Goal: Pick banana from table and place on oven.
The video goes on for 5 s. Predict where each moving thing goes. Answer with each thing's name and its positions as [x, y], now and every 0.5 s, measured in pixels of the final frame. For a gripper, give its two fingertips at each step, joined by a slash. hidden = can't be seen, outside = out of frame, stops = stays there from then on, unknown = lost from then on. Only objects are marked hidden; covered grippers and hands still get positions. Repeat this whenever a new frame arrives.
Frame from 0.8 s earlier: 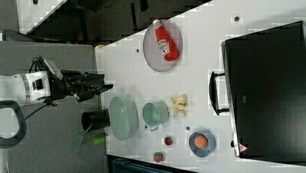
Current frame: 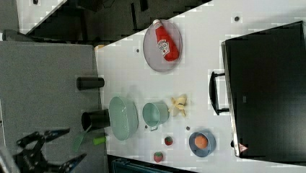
yellow plush peeled banana: [178, 105] [178, 105] [178, 105] [178, 105] [178, 105] [174, 103] [165, 101] [141, 101] [117, 101] [161, 101] [217, 102]
black robot gripper: [70, 130]/[87, 154] [101, 120]/[116, 142] [133, 111]/[145, 129] [164, 102]/[175, 116] [175, 104]/[185, 114] [171, 102]/[178, 109] [162, 101]/[167, 106] [138, 101]/[143, 108] [113, 101]/[119, 110] [157, 103]/[162, 111] [213, 105]/[217, 113]

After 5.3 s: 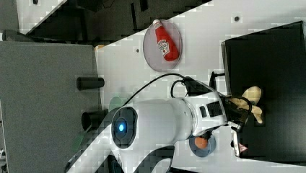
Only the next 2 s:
black robot gripper: [245, 106]/[249, 114] [234, 101]/[246, 113] [218, 95]/[237, 112] [144, 90]/[162, 108] [106, 87]/[123, 106]

